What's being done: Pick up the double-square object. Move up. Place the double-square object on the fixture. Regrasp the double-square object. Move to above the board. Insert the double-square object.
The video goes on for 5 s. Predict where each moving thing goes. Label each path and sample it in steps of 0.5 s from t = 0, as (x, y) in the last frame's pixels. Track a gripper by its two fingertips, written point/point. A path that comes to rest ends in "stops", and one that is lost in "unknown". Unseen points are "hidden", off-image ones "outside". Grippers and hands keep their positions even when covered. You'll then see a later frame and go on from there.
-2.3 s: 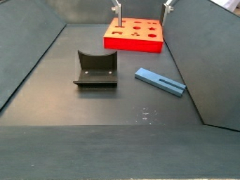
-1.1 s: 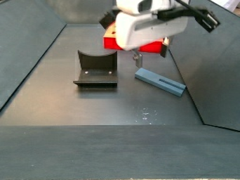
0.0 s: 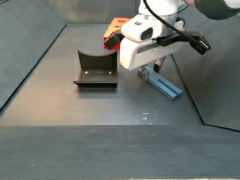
blue double-square peg: (159, 82) (161, 82) (161, 82) (163, 72) (166, 62) (170, 46) (173, 28) (161, 24) (138, 24) (121, 25) (110, 27)
gripper: (144, 80)/(156, 74) (147, 79)/(155, 75) (148, 78)/(156, 74) (149, 70)/(157, 66) (150, 60)/(159, 56) (153, 43)/(162, 39) (156, 23)/(167, 20) (142, 19)/(156, 18) (125, 17)/(141, 18) (111, 17)/(127, 19) (101, 18)/(115, 20)

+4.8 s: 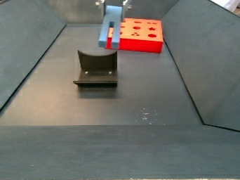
blue double-square peg: (111, 26) (107, 30) (103, 34) (99, 39) (99, 56) stops
gripper: (106, 18)/(120, 20) (95, 17)/(110, 18) (89, 16)/(103, 16) (91, 28)/(105, 28) (91, 45)/(103, 44) (90, 45)/(103, 45) (80, 39)/(109, 39) (76, 18)/(108, 17) outside outside outside

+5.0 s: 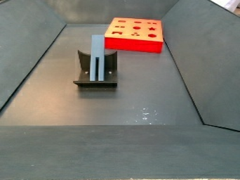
blue double-square peg: (97, 57) (97, 57) (97, 57) (97, 57) (97, 57) (97, 57) (97, 56) (97, 54) (94, 37) (91, 15) (90, 3)
gripper: outside outside outside outside outside (82, 23)/(112, 20) (84, 41)/(111, 39) (93, 51)/(104, 50) (89, 32)/(101, 32) (86, 9)/(99, 8) outside

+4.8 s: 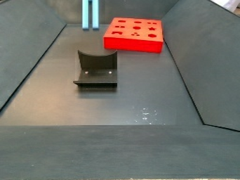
blue double-square peg: (90, 5) (90, 2) hidden hidden hidden (121, 1) (120, 2) (120, 5) (122, 8) (121, 9) (119, 11)
gripper: outside outside outside outside outside outside outside outside outside outside (115, 2)/(124, 2)

